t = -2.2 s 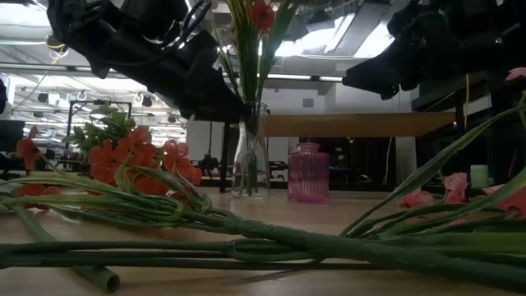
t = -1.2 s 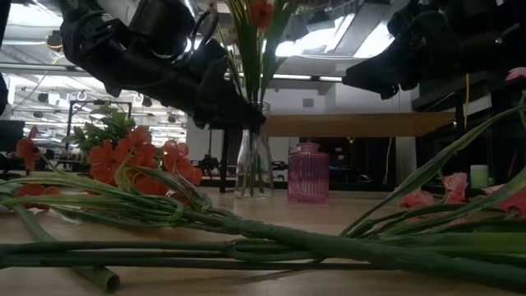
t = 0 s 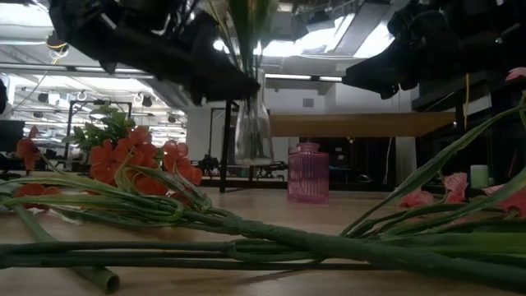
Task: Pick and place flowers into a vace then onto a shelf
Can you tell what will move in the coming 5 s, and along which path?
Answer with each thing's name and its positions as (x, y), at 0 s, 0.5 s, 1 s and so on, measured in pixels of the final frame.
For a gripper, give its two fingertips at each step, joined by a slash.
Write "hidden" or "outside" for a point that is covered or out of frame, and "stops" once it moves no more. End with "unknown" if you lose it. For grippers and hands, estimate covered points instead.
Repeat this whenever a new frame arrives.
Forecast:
clear glass vase: (253, 119) (250, 76) (261, 47) (268, 63) (271, 77) (270, 86) (269, 89) stops
red flower bouquet with long grassy leaves: (250, 49) (244, 25) (258, 10) (265, 20) (269, 30) (268, 40) (267, 44) stops
robot's left gripper: (253, 95)/(258, 90) (249, 54)/(251, 45) (261, 27)/(262, 18) (271, 43)/(272, 35) (271, 58)/(274, 53) (272, 77)/(275, 72) (271, 78)/(274, 72) (271, 77)/(274, 71) (267, 81)/(270, 76) (259, 74)/(260, 69) (239, 79)/(239, 75)

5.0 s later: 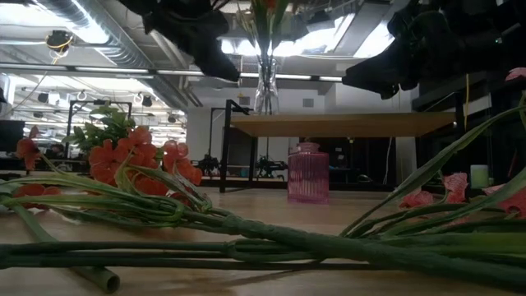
robot's left gripper: (239, 79)/(239, 75) (221, 52)/(221, 49) (192, 54)/(190, 51) (160, 121)/(158, 119) (164, 98)/(164, 98) (106, 98)/(106, 98) (32, 108)/(29, 108) (15, 125)/outside outside outside outside

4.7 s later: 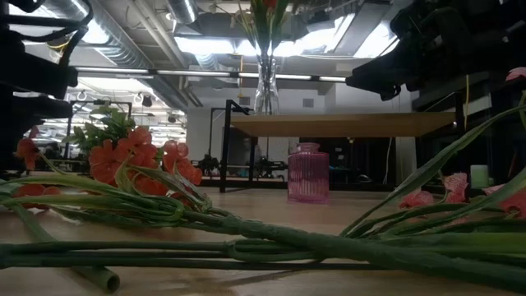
pale pink flower with bud and green stem: (26, 217) (32, 210) (45, 191) (8, 81) (103, 31) (162, 26) (125, 58) (51, 96) (79, 99) (162, 97) (228, 76)
red-orange flower bunch with thick stem: (187, 201) (193, 202) (207, 202) (207, 201) (204, 191) (212, 181) (214, 185) (209, 194) stops
robot's left gripper: outside outside outside outside (54, 59)/(53, 59) (156, 40)/(156, 40) (97, 77)/(97, 77) outside (25, 87)/(24, 87) (133, 90)/(133, 90) (212, 61)/(212, 62)
robot's right gripper: (353, 78)/(347, 85) (353, 80)/(347, 87) (354, 81)/(347, 88) (354, 81)/(347, 88) (353, 80)/(347, 87) (353, 79)/(347, 87) (354, 81)/(348, 89) (354, 83)/(348, 90) (353, 75)/(347, 86) (336, 41)/(330, 55) (299, 45)/(297, 60)

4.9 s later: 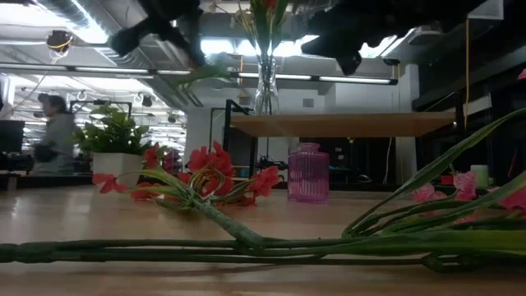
pale pink flower with bud and green stem: (220, 77) (257, 72) (272, 62) (285, 58) (292, 62) (296, 56) (299, 42) (301, 29) (299, 30) (293, 42) (301, 58)
robot's left gripper: (202, 65)/(202, 65) (232, 54)/(232, 54) (249, 41)/(249, 41) (257, 34)/(257, 34) (261, 34)/(261, 35) (248, 15)/(243, 22) (210, 54)/(209, 54) (194, 43)/(194, 43) (189, 54)/(189, 54) stops
robot's right gripper: (307, 38)/(303, 54) (284, 53)/(283, 69) (284, 55)/(283, 70) (283, 57)/(282, 70) (282, 64)/(282, 65) (284, 68)/(284, 68) (285, 57)/(285, 57) (298, 6)/(298, 6) (274, 20)/(274, 20) (276, 35)/(276, 35) (287, 60)/(287, 60)

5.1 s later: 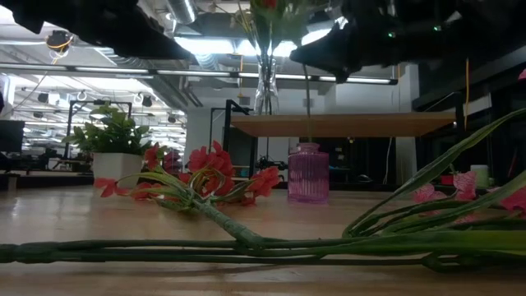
pale pink flower with bud and green stem: (303, 61) (306, 80) (305, 89) (291, 108) stops
robot's left gripper: (190, 56)/(190, 56) (191, 58)/(191, 57) (191, 58)/(191, 58) (191, 58)/(191, 58) (191, 58)/(191, 58) (191, 58)/(191, 58) (190, 57)/(190, 57) (198, 73)/(198, 73) (206, 50)/(206, 50) (183, 76)/(183, 76) (179, 85)/(196, 77)
robot's right gripper: (291, 59)/(291, 59) (294, 69)/(294, 69) (292, 83)/(292, 84) (293, 93)/(294, 96) (294, 83)/(296, 88) (313, 66)/(313, 71) (315, 69)/(315, 69) (315, 67)/(315, 67) (317, 75)/(317, 75) (320, 83)/(319, 84) (320, 84)/(320, 85)

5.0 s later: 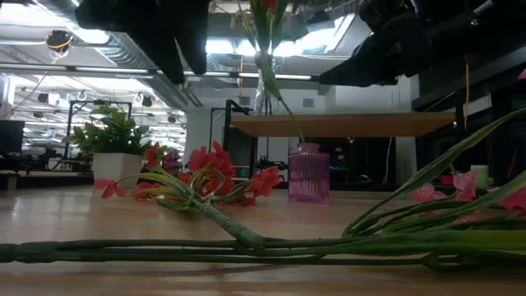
red-orange flower bunch with thick stem: (209, 194) (209, 194) (208, 197) (207, 199) (201, 150) (193, 87) (185, 25) (190, 24) (195, 17) (211, 12) (230, 9)
robot's left gripper: (179, 85)/(196, 77) (161, 149)/(199, 144) (165, 193)/(208, 189) (174, 213)/(213, 214) (173, 212)/(180, 213) (140, 114)/(141, 114) (142, 33)/(142, 33) (165, 42)/(165, 41) (193, 32)/(193, 32) (217, 16)/(217, 16) (234, 5)/(234, 5)
robot's right gripper: (320, 84)/(320, 85) (320, 85)/(320, 86) (322, 87)/(322, 87) (325, 93)/(324, 93) (326, 92)/(326, 93) (326, 91)/(325, 91) (329, 61)/(328, 61) (351, 38)/(350, 39) (340, 33)/(339, 34) outside outside/(306, 6)

